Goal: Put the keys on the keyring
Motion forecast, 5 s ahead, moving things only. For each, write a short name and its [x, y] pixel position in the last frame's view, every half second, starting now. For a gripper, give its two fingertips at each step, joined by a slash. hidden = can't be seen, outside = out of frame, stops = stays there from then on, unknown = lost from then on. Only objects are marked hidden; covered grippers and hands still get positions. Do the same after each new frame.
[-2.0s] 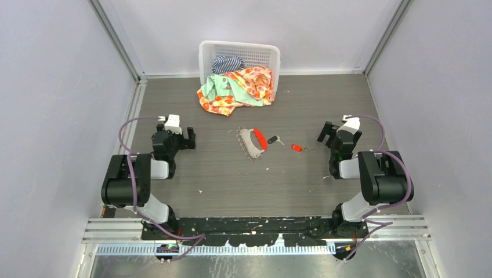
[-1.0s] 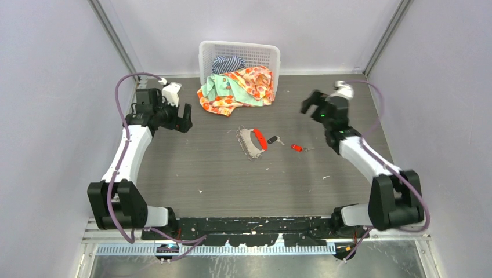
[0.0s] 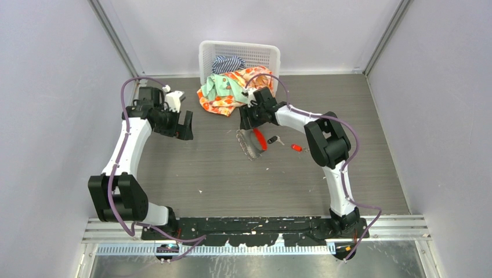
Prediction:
metal keyring holder with red handle: [251, 143] [251, 143] [251, 144] [245, 142] [217, 135] [231, 185] [227, 187] [222, 189] [214, 181] [223, 182] [223, 184]
robot's left gripper: [173, 133]/[192, 137] [172, 132]/[192, 137] [170, 132]/[189, 137] [170, 133]/[190, 139] [187, 128]/[199, 137] [198, 151]/[201, 163] [200, 167]/[200, 192] [204, 166]/[204, 184] [216, 160]/[215, 175] [221, 167]/[220, 177] [221, 166]/[221, 172]
robot's right gripper: [242, 128]/[251, 124] [241, 126]/[247, 123] [239, 129]/[242, 128] [239, 128]/[239, 128] [225, 133]/[225, 133] [214, 167]/[214, 167] [214, 185]/[214, 185] [215, 173]/[215, 173] [223, 169]/[223, 169] stops

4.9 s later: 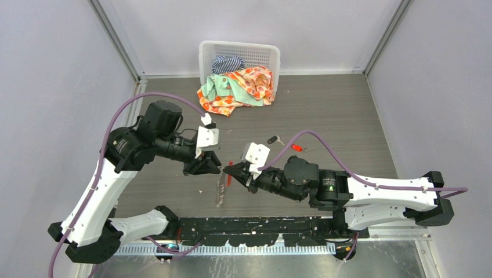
metal keyring holder with red handle: [224, 184] [221, 184] [222, 180] [223, 176] [224, 173] [234, 171] [237, 180] [238, 175] [240, 170] [239, 174] [237, 176]
robot's left gripper: [221, 166]/[221, 172] [221, 166]/[221, 175] [220, 170]/[220, 171] [220, 167]/[220, 168] [223, 161]/[223, 161] [230, 166]/[229, 167] [233, 168]/[233, 169] stops
robot's right gripper: [224, 169]/[224, 169] [223, 168]/[223, 168] [223, 169]/[223, 169] [221, 173]/[223, 169] [235, 176]/[239, 163] [247, 182]/[250, 168] [243, 187]/[244, 173] [236, 178]/[238, 168] [235, 173]/[238, 164] [235, 172]/[237, 163] [232, 168]/[232, 168]

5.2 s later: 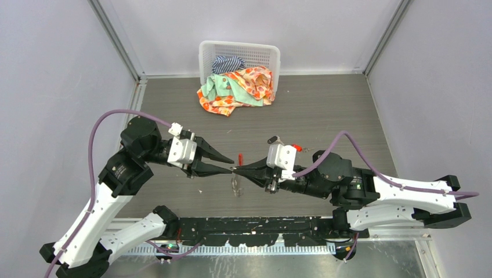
metal keyring holder with red handle: [237, 176] [239, 181] [236, 182] [238, 180] [237, 175] [235, 177] [230, 182] [234, 185] stops
robot's left gripper: [234, 163]/[232, 171] [234, 168]/[234, 169] [233, 169]/[233, 170] [234, 168]/[233, 169] [234, 167]/[234, 168] [233, 171]/[232, 171] [230, 175]/[230, 175] [229, 177]/[229, 178] stops
robot's right gripper: [234, 169]/[234, 169] [233, 168]/[233, 168] [232, 167]/[232, 167] [231, 170]/[233, 164] [254, 164]/[263, 147] [285, 134]/[303, 133] [285, 144]/[299, 148] [299, 149]/[307, 153] [302, 149]/[308, 152] [303, 147]/[307, 150] [304, 148]/[305, 149]

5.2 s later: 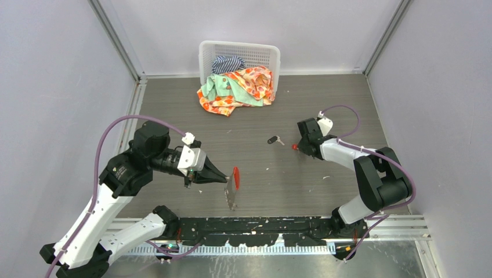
metal keyring holder with red handle: [233, 187] [228, 189] [230, 188] [233, 186] [236, 188] [240, 190] [243, 187] [243, 189] stops
key with red tag: [301, 148] [292, 142] [278, 149] [263, 158] [257, 165] [256, 174] [252, 181] [251, 180] [249, 180] stops
robot's left gripper: [228, 179]/[228, 180] [225, 182]/[225, 183] [228, 179]/[228, 180] [229, 180]/[228, 181] [234, 179]/[234, 180] [239, 178]/[239, 179] stops
robot's right gripper: [304, 148]/[304, 148] [297, 138]/[297, 138] [271, 152]/[271, 152] [263, 157]/[263, 157] [260, 164]/[260, 164] [257, 177]/[257, 177] [253, 177]/[253, 177] [252, 178]/[252, 178] [249, 178]/[249, 178] stops

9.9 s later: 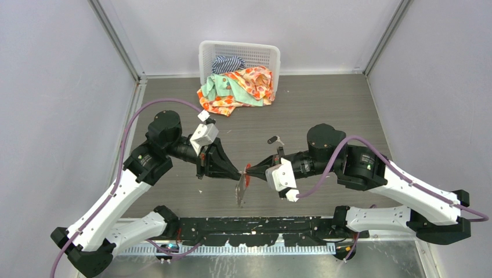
metal keyring holder with red handle: [243, 186] [241, 188] [240, 188] [243, 186] [244, 184] [243, 182] [241, 182] [239, 180] [239, 176] [240, 172] [240, 171]
key with red tag: [247, 174] [243, 174] [242, 172] [243, 170] [243, 171] [239, 166] [235, 162] [233, 158] stops
robot's left gripper: [240, 177]/[240, 177] [239, 179]/[239, 180] [239, 179]/[239, 180] [242, 171]/[242, 172] [242, 172]/[242, 172] [240, 171]/[240, 171] [238, 166]/[238, 166] [237, 162]/[236, 163] [237, 158]/[237, 159] stops
robot's right gripper: [246, 171]/[246, 171] [241, 170]/[241, 170] [237, 169]/[237, 169] [239, 163]/[239, 163] [237, 165]/[237, 164] [235, 164]/[235, 162] [229, 161]/[228, 158] [228, 158]/[227, 154] [231, 156]/[230, 153] [232, 155]/[230, 149] [234, 153]/[232, 146]

